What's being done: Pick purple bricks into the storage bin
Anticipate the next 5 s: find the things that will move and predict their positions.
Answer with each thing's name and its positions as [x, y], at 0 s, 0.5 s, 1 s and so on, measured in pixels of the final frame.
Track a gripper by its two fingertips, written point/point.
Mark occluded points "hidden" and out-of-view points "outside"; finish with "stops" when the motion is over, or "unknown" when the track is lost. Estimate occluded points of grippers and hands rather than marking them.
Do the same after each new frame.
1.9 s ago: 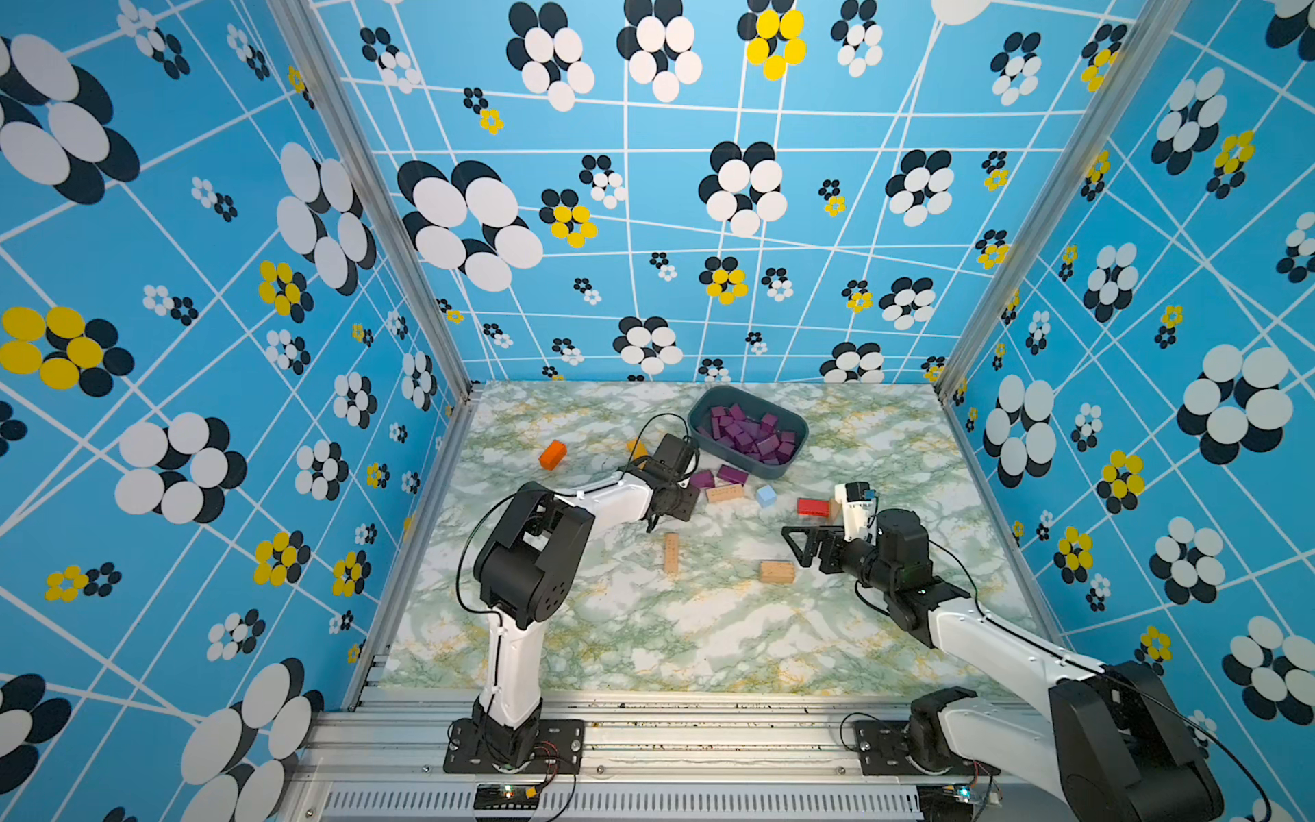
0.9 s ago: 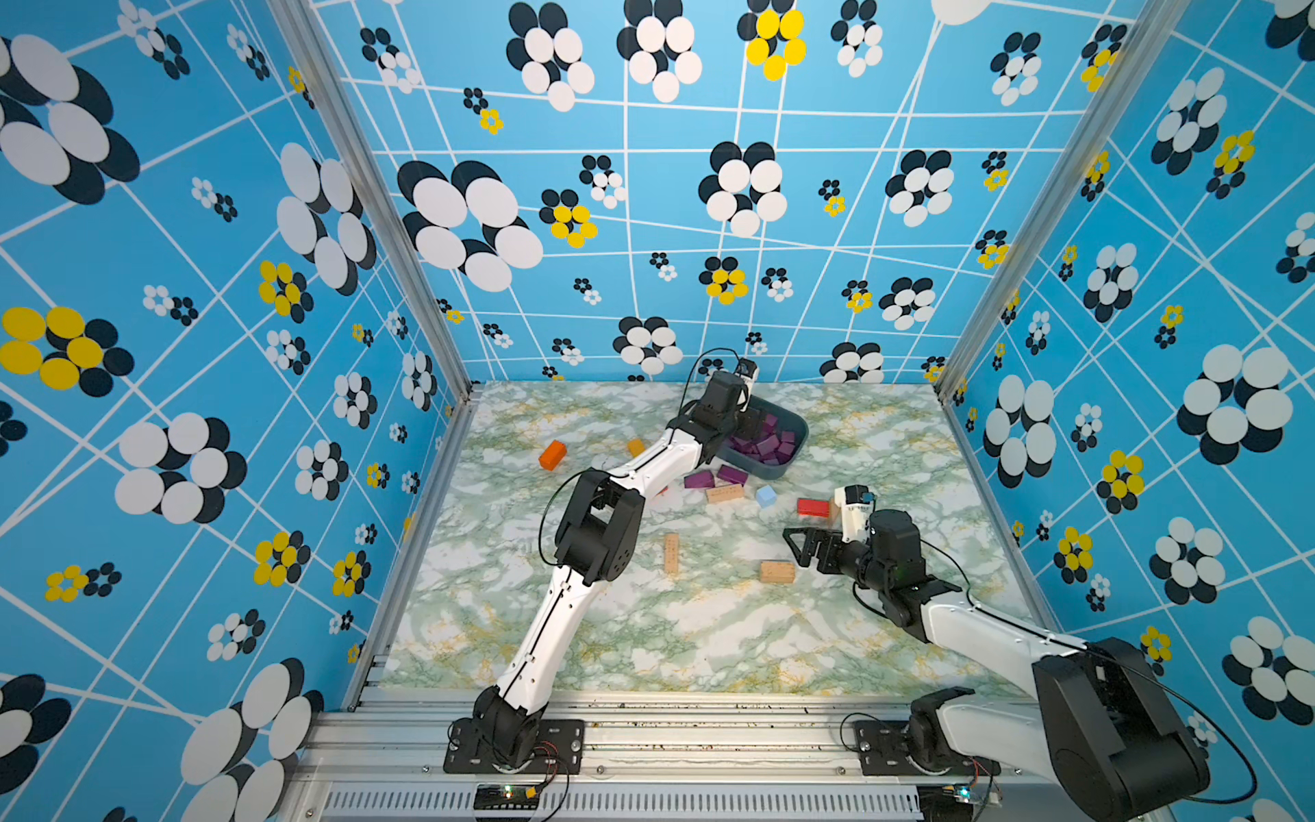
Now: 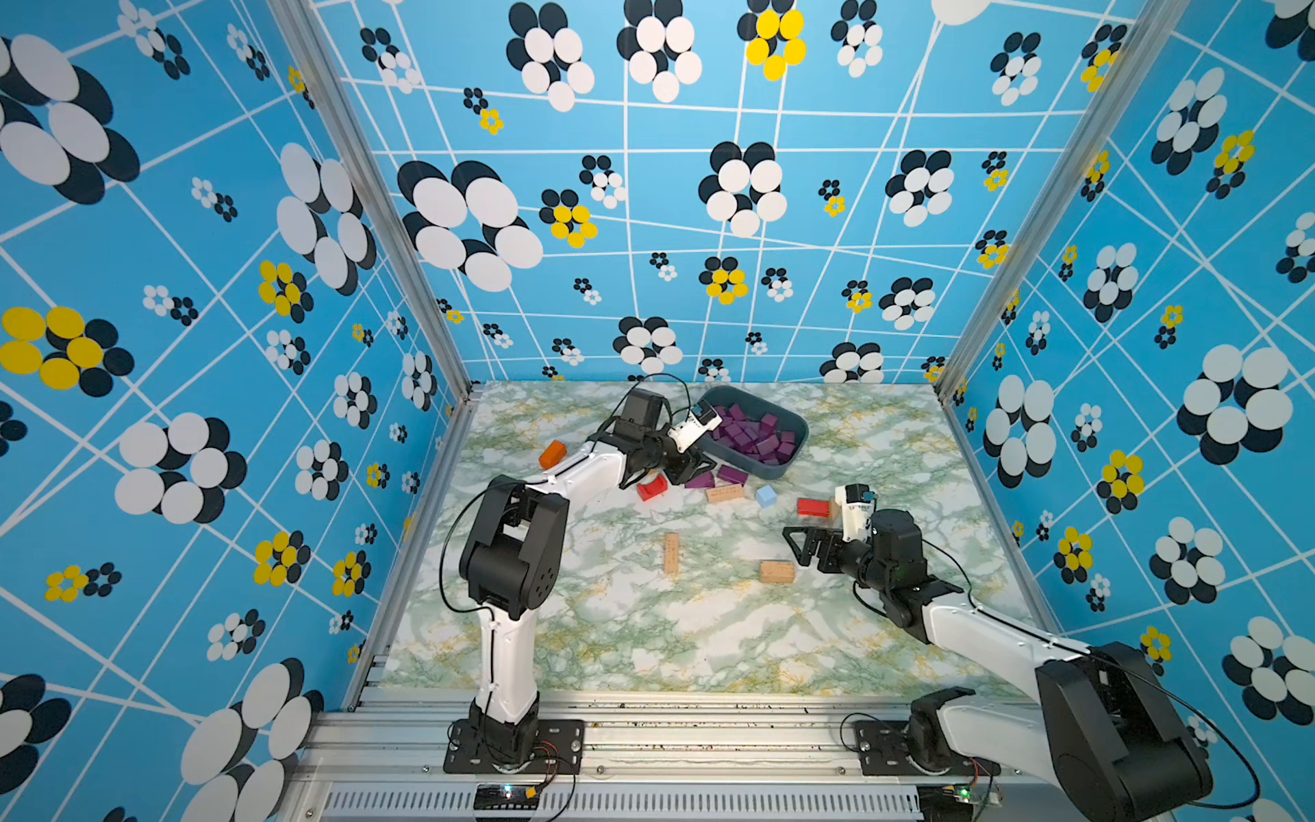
purple brick: [701, 479] hidden hidden hidden hidden hidden hidden hidden hidden [748, 434] hidden
robot's left gripper: [705, 450]/[715, 465] [701, 467]/[710, 483] [699, 477]/[706, 496] [701, 468]/[707, 487] [704, 473]/[707, 486] [710, 490]/[714, 503] [734, 455]/[741, 468] [748, 405]/[759, 419] [732, 413]/[760, 451] [696, 462]/[740, 500] [648, 537]/[692, 575]
robot's right gripper: [785, 531]/[820, 534] [785, 531]/[820, 534] [784, 531]/[820, 534] [783, 533]/[818, 535] [782, 534]/[817, 536] [782, 534]/[817, 537] [783, 533]/[818, 536] [783, 534]/[819, 538] [795, 537]/[836, 542] [764, 501]/[802, 497] [724, 492]/[754, 483]

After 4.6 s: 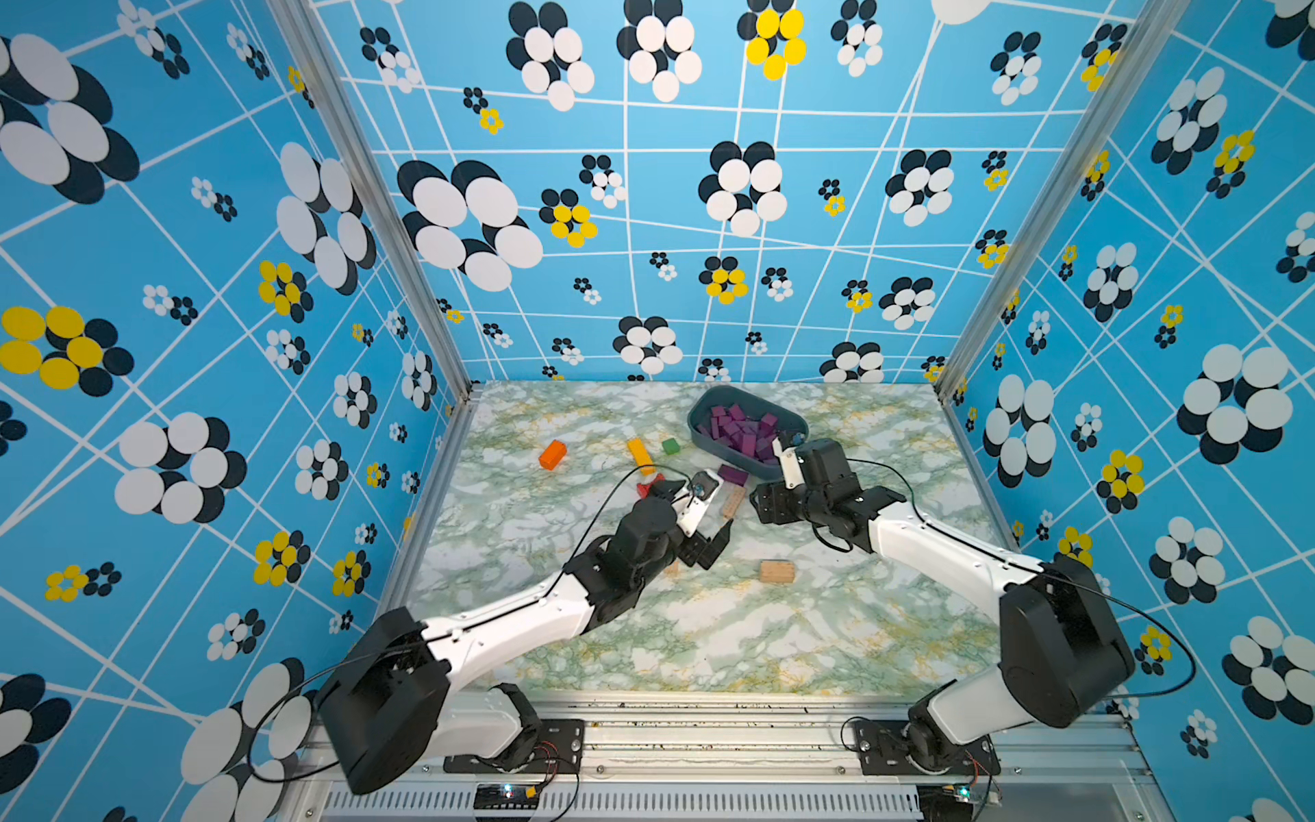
purple brick: [734, 475] hidden hidden hidden hidden hidden hidden hidden [768, 425] stops
robot's left gripper: [685, 484]/[730, 521] [643, 540]/[688, 578] [645, 541]/[689, 579] [646, 543]/[690, 581] [647, 544]/[690, 583] [645, 541]/[689, 579] [639, 538]/[685, 573] stops
robot's right gripper: [751, 499]/[787, 492] [721, 490]/[751, 480] [711, 478]/[740, 465] [715, 485]/[741, 467] [713, 481]/[734, 466] [720, 486]/[735, 474] [716, 491]/[725, 484] [731, 413]/[742, 411] [748, 401]/[776, 407] [799, 436]/[839, 440] [840, 484]/[892, 487]

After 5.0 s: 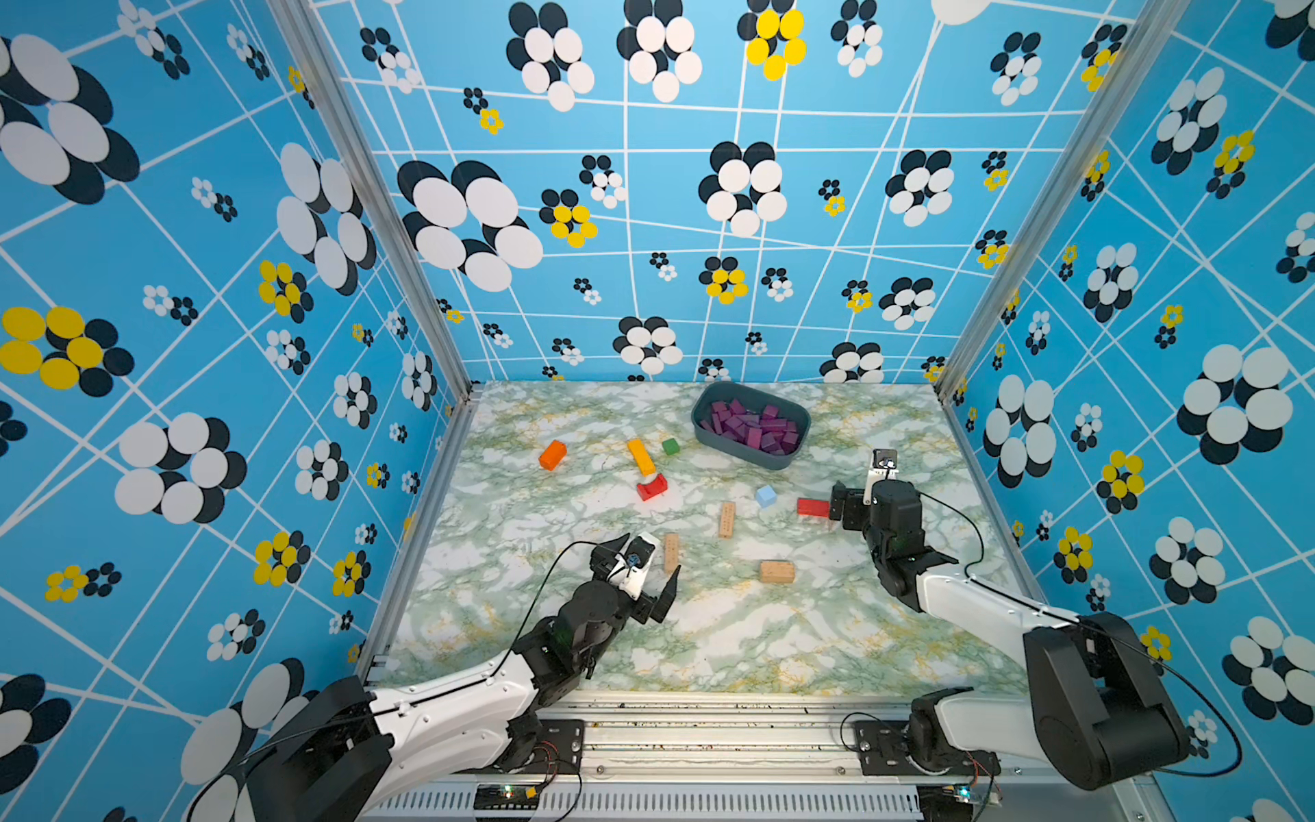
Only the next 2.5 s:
robot's left gripper: [631, 536]/[678, 567] [614, 524]/[665, 551] [517, 515]/[575, 515] [518, 512]/[570, 510] [522, 491]/[572, 490] [525, 493]/[575, 493]
robot's right gripper: [840, 484]/[892, 487] [883, 474]/[936, 484] [872, 495]/[922, 506] stops

